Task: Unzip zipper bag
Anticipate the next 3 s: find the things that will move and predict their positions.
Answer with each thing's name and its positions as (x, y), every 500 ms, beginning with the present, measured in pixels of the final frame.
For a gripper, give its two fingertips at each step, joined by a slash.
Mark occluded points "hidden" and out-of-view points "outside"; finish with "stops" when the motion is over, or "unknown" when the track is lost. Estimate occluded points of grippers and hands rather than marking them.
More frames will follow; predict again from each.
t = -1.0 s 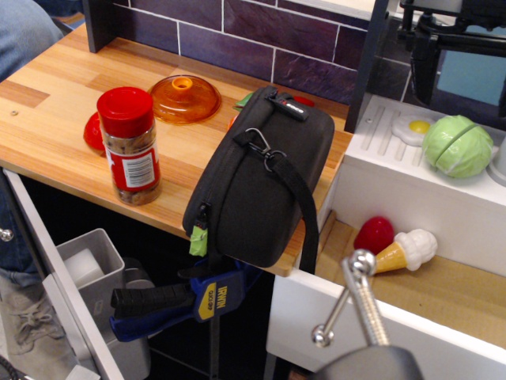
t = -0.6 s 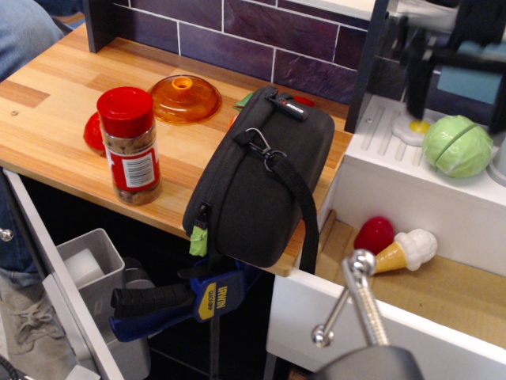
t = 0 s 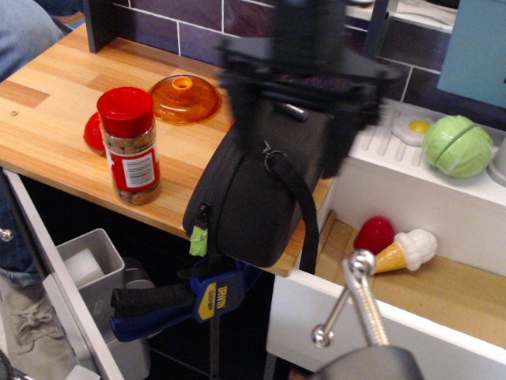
green zipper pull tab: (198, 241) (198, 241) hidden (198, 241) (197, 242) (205, 227) (234, 161)
black robot gripper: (248, 154)/(329, 177) (158, 190)/(223, 214) (138, 230)/(198, 257) (164, 246)/(217, 272) (179, 256)/(208, 269) (194, 236)/(215, 244) (225, 170)/(246, 174)

